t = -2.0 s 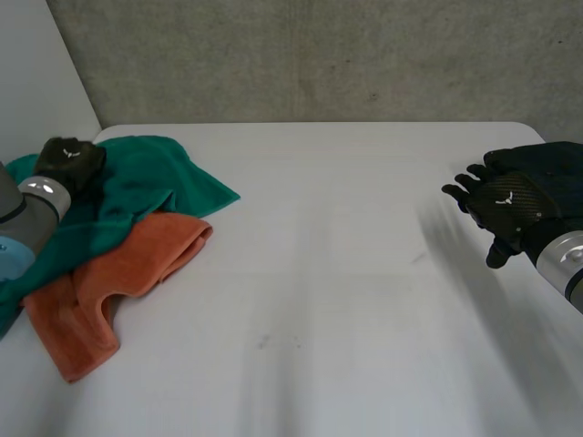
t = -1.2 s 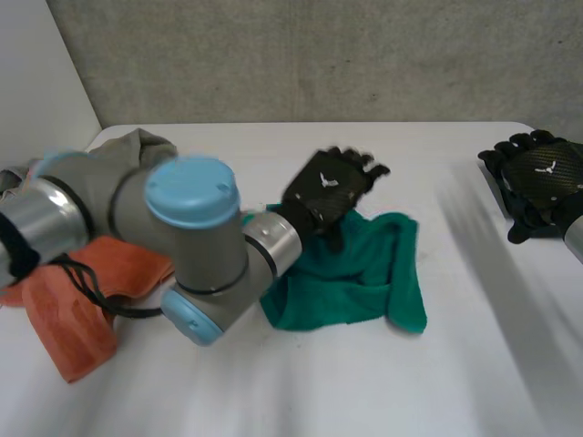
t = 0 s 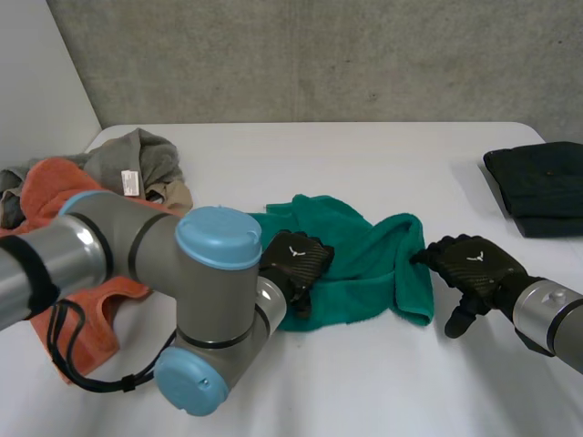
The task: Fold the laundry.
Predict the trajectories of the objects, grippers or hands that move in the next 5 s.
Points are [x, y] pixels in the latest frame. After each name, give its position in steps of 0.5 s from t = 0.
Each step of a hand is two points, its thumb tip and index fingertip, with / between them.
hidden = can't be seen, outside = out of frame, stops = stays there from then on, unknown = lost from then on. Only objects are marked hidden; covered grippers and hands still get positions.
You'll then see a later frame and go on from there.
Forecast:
green towel: [324, 262] [324, 262] [321, 245] [322, 201] [368, 199] [365, 170] [368, 204] [362, 198] [354, 182] [371, 188] [370, 117]
left robot hand: [303, 316]/[331, 259] [303, 327]/[329, 280] [279, 250]/[297, 216] [251, 125]/[266, 78] [208, 155]/[220, 119] [221, 165]/[234, 130] [220, 184]/[232, 148] [211, 172]/[223, 137] [193, 155]/[204, 119] [185, 117]/[197, 86] [171, 97]/[181, 67]
right robot hand: [452, 332]/[412, 260] [452, 333]/[412, 261] [438, 302]/[412, 240] [454, 203]/[439, 178] [507, 150]/[482, 120] [468, 152]/[449, 128] [471, 222]/[431, 161] [500, 268]/[472, 220] [523, 205]/[508, 183] [559, 125]/[545, 98] [554, 87]/[541, 57]

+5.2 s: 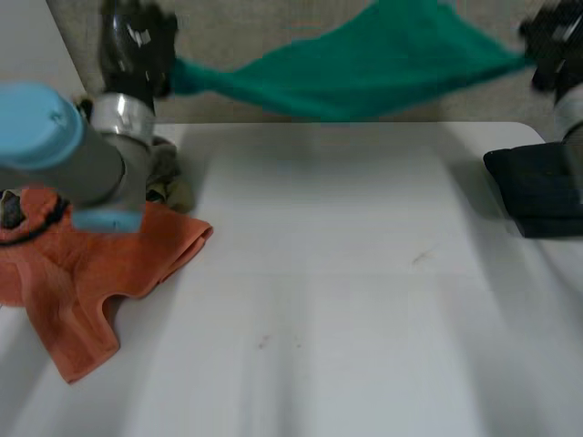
green towel: [364, 68] [337, 229] [355, 255] [357, 243] [357, 243] [360, 243] [379, 246] [398, 250] [417, 253] [374, 256] [359, 259]
left robot hand: [164, 94]/[173, 64] [164, 280]/[182, 250] [179, 235]/[195, 208] [211, 214]/[234, 144] [214, 239]/[236, 161] [202, 211]/[220, 120] [206, 215]/[223, 124] [209, 220]/[226, 127] [212, 224]/[229, 131] [214, 217]/[231, 123] [283, 238]/[310, 150]
right robot hand: [541, 84]/[528, 53] [532, 257]/[503, 232] [512, 221]/[487, 198] [508, 222]/[477, 161] [528, 269]/[503, 233] [579, 168]/[559, 137] outside outside outside [321, 291]/[261, 247] [405, 300]/[356, 241]

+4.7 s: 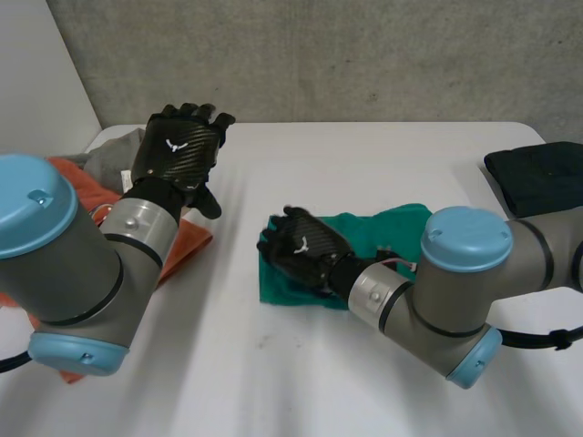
green towel: [357, 258] [360, 259] [332, 255] [322, 258] [320, 259] [318, 260] [315, 255] [313, 251] [344, 237] [424, 209] [504, 181]
left robot hand: [214, 215]/[231, 119] [330, 253]/[362, 170] [237, 250]/[261, 162] [278, 209]/[296, 117] [281, 221]/[305, 132] [283, 233]/[314, 146] [294, 230]/[332, 140] [306, 226]/[350, 134] [315, 220]/[365, 124] [322, 210]/[375, 108] [329, 199]/[385, 92]
right robot hand: [321, 291]/[261, 247] [461, 306]/[420, 237] [375, 252]/[335, 211] [363, 234]/[338, 147] [366, 255]/[336, 174] [370, 276]/[333, 202] [359, 276]/[325, 216] [347, 277]/[317, 230] [341, 277]/[312, 239] outside outside

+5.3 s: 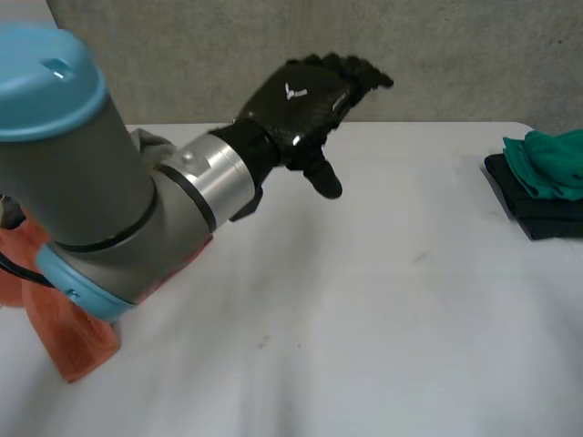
orange towel: [89, 262] [93, 263] [96, 264] [155, 244] [318, 267] [344, 278] [344, 276] [339, 262] [334, 227] [343, 146] [352, 64]
left robot hand: [333, 193]/[391, 83] [272, 202]/[315, 122] [210, 211]/[239, 162] [209, 194]/[228, 164] [306, 231]/[338, 154] [292, 353]/[332, 285] [295, 358]/[330, 307] [288, 297]/[315, 255] [261, 213]/[282, 176] [210, 127]/[227, 103] [159, 42]/[172, 29]
right robot hand: outside outside outside [510, 210]/[475, 123] [514, 218]/[482, 133] [495, 306]/[437, 232] [489, 328]/[427, 257] [476, 316]/[428, 245] [462, 278]/[432, 210] [474, 175]/[451, 126] [487, 73]/[471, 43]

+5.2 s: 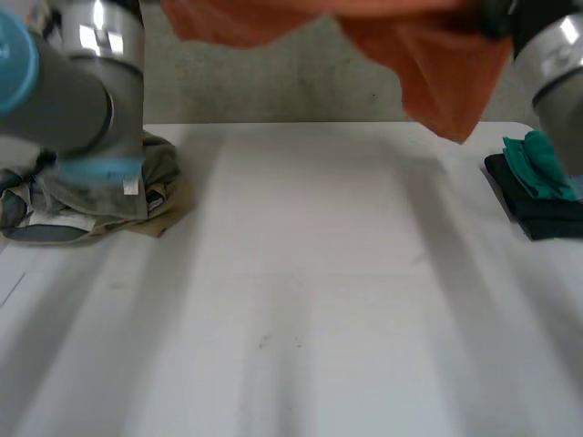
orange towel: [355, 32] [344, 77] [332, 123] [340, 102] [360, 36] [356, 108] [352, 179] [348, 206] [344, 201] [340, 208] [347, 245]
left robot hand: [138, 7]/[150, 0] [126, 37]/[140, 21] [114, 66]/[130, 42] [120, 55]/[134, 31] [138, 18]/[148, 0] [147, 95]/[157, 73] [155, 171]/[165, 146] [159, 198]/[169, 171] [151, 193]/[162, 166] [137, 196]/[150, 171] [155, 223]/[171, 200]
right robot hand: [492, 32]/[478, 9] [529, 55]/[515, 30] [566, 77]/[552, 51] [565, 58]/[553, 37] [539, 11]/[530, 0] [523, 121]/[510, 97] [506, 230]/[491, 195] [495, 269]/[478, 232] [511, 235]/[496, 210] [565, 185]/[545, 160] [558, 202]/[533, 176]

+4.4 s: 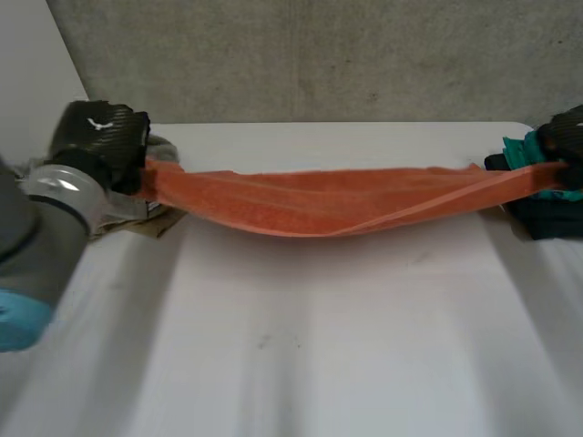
orange towel: [337, 198] [351, 250] [333, 225] [323, 239] [337, 258] [332, 243] [333, 238] [375, 244] [370, 250] [328, 253] [321, 255]
left robot hand: [132, 189]/[145, 164] [155, 221]/[171, 198] [154, 232]/[169, 207] [138, 300]/[157, 270] [148, 242]/[163, 216] [155, 221]/[167, 155] [169, 235]/[180, 154] [169, 239]/[179, 154] [188, 227]/[200, 140] [220, 222]/[236, 133] [228, 224]/[243, 132]
right robot hand: [565, 182]/[547, 157] [565, 198]/[539, 173] [530, 215]/[506, 187] [533, 280]/[499, 252] [528, 233]/[501, 208] [508, 231]/[480, 174] [523, 251]/[496, 208] [525, 212]/[500, 183] [462, 214]/[429, 165] [385, 257]/[346, 192] [378, 232]/[350, 193]

